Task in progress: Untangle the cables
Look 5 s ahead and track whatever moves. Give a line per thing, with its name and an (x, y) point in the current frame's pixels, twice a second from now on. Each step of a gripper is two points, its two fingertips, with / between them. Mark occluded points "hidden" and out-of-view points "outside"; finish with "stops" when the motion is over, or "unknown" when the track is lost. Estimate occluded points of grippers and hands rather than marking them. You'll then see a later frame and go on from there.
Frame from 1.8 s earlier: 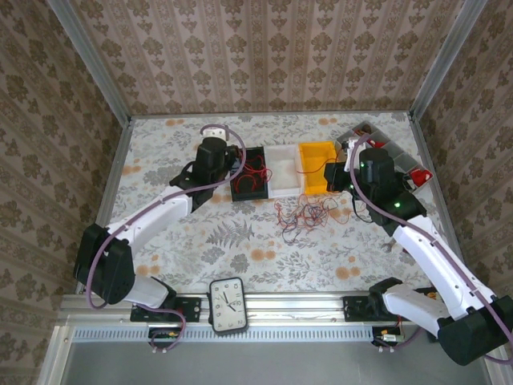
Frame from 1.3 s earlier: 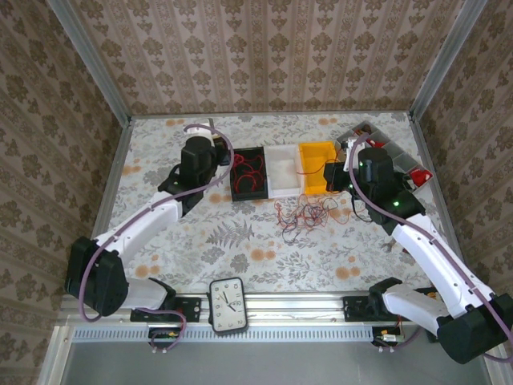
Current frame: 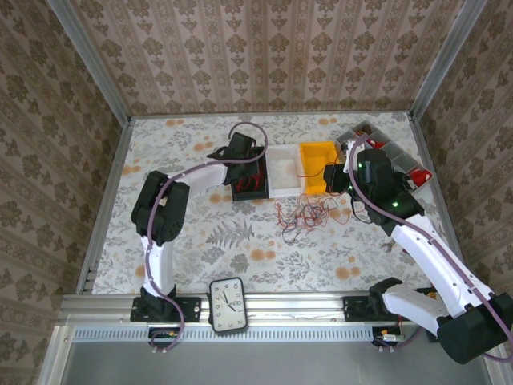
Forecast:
red cable: (325, 171) (317, 174) (309, 176) (305, 176) (305, 172) (303, 169) (300, 167) (283, 165) (262, 163) (252, 164) (252, 167)
robot's left gripper: (251, 167)/(251, 167) (246, 165)/(260, 162) (233, 145)/(253, 143) (267, 163)/(284, 174) (282, 165)/(294, 178) (287, 170)/(297, 181) (291, 173)/(295, 178) (288, 169)/(288, 169) (253, 160)/(253, 160) (244, 165)/(244, 165) (247, 162)/(247, 162)
robot's right gripper: (325, 168)/(326, 168) (325, 169)/(326, 169) (315, 171)/(316, 171) (294, 170)/(294, 170) (293, 161)/(294, 161) (290, 159)/(290, 159) (287, 152)/(288, 152) (286, 150)/(289, 152) (299, 150)/(309, 155) (301, 159)/(312, 164) (302, 162)/(313, 166)

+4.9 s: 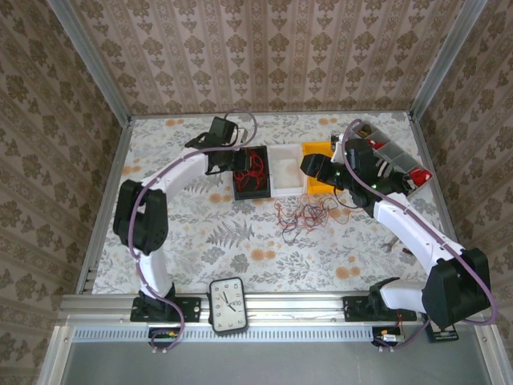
orange cable: (321, 212) (321, 212) (321, 212) (321, 212) (321, 212) (321, 212) (321, 211) (325, 199) (337, 176) (351, 151) (371, 136)
robot's left gripper: (247, 163)/(247, 163) (252, 174)/(252, 174) (247, 170)/(253, 171) (242, 139)/(257, 143) (264, 189)/(277, 197) (284, 202)/(295, 213) (292, 200)/(301, 212) (300, 201)/(309, 213) (300, 206)/(307, 219) (298, 210)/(301, 216) (294, 212)/(294, 212)
robot's right gripper: (302, 162)/(313, 166) (303, 163)/(314, 167) (303, 163)/(314, 167) (303, 163)/(314, 167) (294, 186)/(306, 188) (320, 199)/(332, 203) (325, 209)/(326, 209) (327, 180)/(328, 181) (347, 136)/(347, 137) (373, 97)/(374, 97) (415, 68)/(416, 68)

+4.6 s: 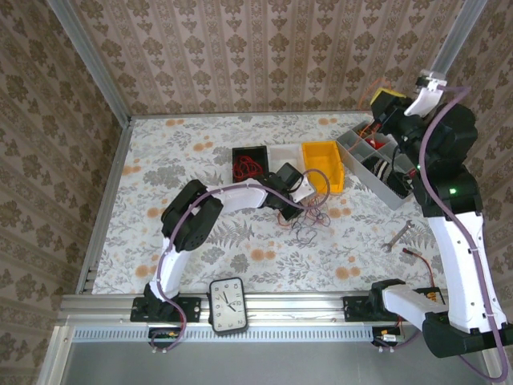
orange cable: (354, 144) (375, 134) (354, 147) (345, 154) (371, 148) (372, 156) (328, 201) (312, 214) (306, 219) stops
orange cable: (300, 214) (293, 211) (273, 218) (264, 221) stops
dark purple cable: (309, 220) (304, 214) (290, 222) (285, 226) (278, 222) (274, 221) (273, 221) (273, 221) stops
robot's left gripper: (298, 211)/(299, 212) (289, 213)/(289, 213) (259, 209)/(272, 221) (277, 199)/(286, 210) (273, 212)/(280, 221) (271, 217)/(274, 221) (274, 220)/(275, 220) (275, 219)/(275, 219) (276, 217)/(276, 217) stops
robot's right gripper: (379, 91)/(380, 91) (421, 68)/(422, 68) (391, 84)/(392, 84) (373, 102)/(374, 102) (405, 92)/(406, 92) (449, 89)/(450, 90) (320, 192)/(321, 192) (294, 200)/(296, 200) (284, 200)/(290, 202) (287, 203)/(294, 205) (281, 205)/(288, 207)

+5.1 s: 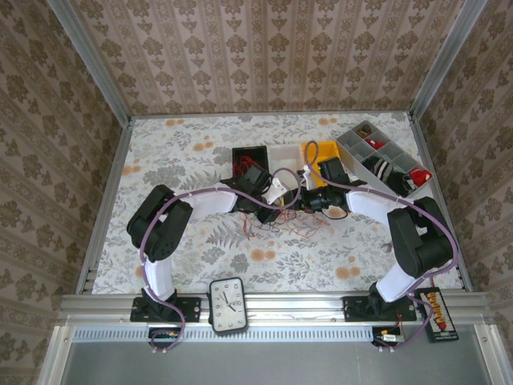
orange cable: (303, 221) (301, 221) (301, 222) (300, 222) (301, 220) (308, 213) (318, 201) (328, 173) (321, 168) (322, 164) (327, 164)
robot's left gripper: (277, 215)/(277, 215) (277, 219)/(277, 219) (277, 218)/(278, 219) (277, 219)/(277, 220) (277, 219)/(277, 219) (277, 219)/(277, 219) (273, 216)/(278, 221) (273, 219)/(277, 223) (270, 199)/(280, 208) (262, 180)/(275, 188) (263, 182)/(275, 189)
robot's right gripper: (281, 205)/(287, 207) (295, 207)/(303, 209) (287, 211)/(296, 211) (282, 210)/(293, 209) (286, 202)/(294, 202) (288, 197)/(289, 197) (319, 173)/(319, 173) (340, 139)/(341, 139) (324, 141)/(325, 141) (327, 141)/(328, 141) (342, 138)/(343, 138)

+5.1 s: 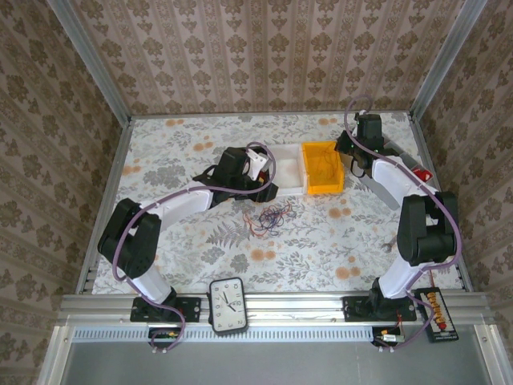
orange cable: (263, 221) (263, 221) (263, 221) (263, 221) (263, 221) (263, 221) (263, 221) (263, 221) (263, 221) (271, 215) (284, 207)
dark purple cable: (273, 217) (273, 217) (273, 217) (273, 217) (273, 217) (273, 217) (273, 217) (273, 218) (272, 220) (281, 212) (294, 199)
robot's left gripper: (263, 182)/(276, 189) (263, 182)/(276, 190) (261, 183)/(275, 190) (260, 185)/(274, 191) (255, 188)/(269, 194) (227, 195)/(242, 195) (220, 190)/(235, 189) (221, 189)/(235, 188) (223, 190)/(236, 189) (253, 201)/(266, 207) (272, 196)/(283, 205)
robot's right gripper: (343, 139)/(344, 139) (324, 148)/(325, 148) (316, 159)/(317, 159) (314, 154)/(321, 155) (315, 147)/(327, 148) (263, 215)/(272, 210) (262, 212)/(271, 205) (262, 215)/(269, 207) (261, 209)/(261, 209) (288, 176)/(288, 176) (296, 177)/(297, 177)

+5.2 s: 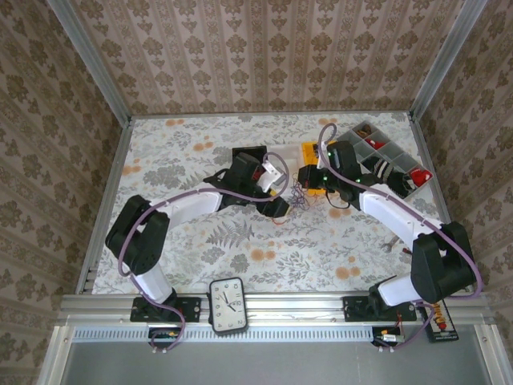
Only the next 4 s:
orange cable: (289, 205) (290, 205) (291, 205) (291, 206) (293, 205) (306, 200) (320, 202) (333, 215) (362, 233)
dark purple cable: (298, 195) (300, 195) (298, 201) (297, 209) (298, 210) (278, 214) (254, 219) (231, 215) (205, 207)
robot's left gripper: (278, 198)/(289, 208) (289, 198)/(299, 209) (292, 191)/(304, 203) (303, 188)/(313, 198) (313, 195)/(313, 195) (285, 207)/(285, 207) (250, 214)/(250, 214) (218, 207)/(218, 207) (178, 210)/(179, 210)
robot's right gripper: (298, 174)/(299, 174) (301, 172)/(301, 172) (309, 169)/(309, 169) (311, 178)/(311, 178) (322, 174)/(322, 174) (356, 166)/(356, 167) (411, 166)/(412, 166) (439, 173)/(439, 173) (455, 184)/(456, 185)

